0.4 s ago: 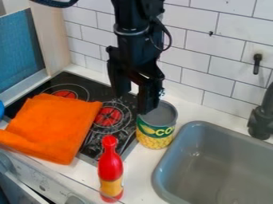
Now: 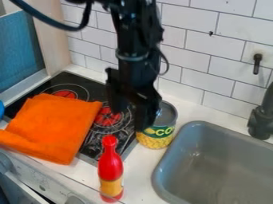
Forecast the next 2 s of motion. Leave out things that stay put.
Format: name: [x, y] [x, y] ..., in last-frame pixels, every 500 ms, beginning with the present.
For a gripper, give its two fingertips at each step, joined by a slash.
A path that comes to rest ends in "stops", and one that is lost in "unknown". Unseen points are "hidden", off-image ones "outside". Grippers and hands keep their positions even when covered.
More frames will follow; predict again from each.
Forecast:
corn can: [156, 125] [161, 118] [166, 112] [170, 106] [171, 106]
black robot gripper: [116, 112]/[142, 131] [125, 114]/[149, 131] [133, 115]/[157, 131] [140, 116]/[163, 131] [141, 116]/[164, 131]

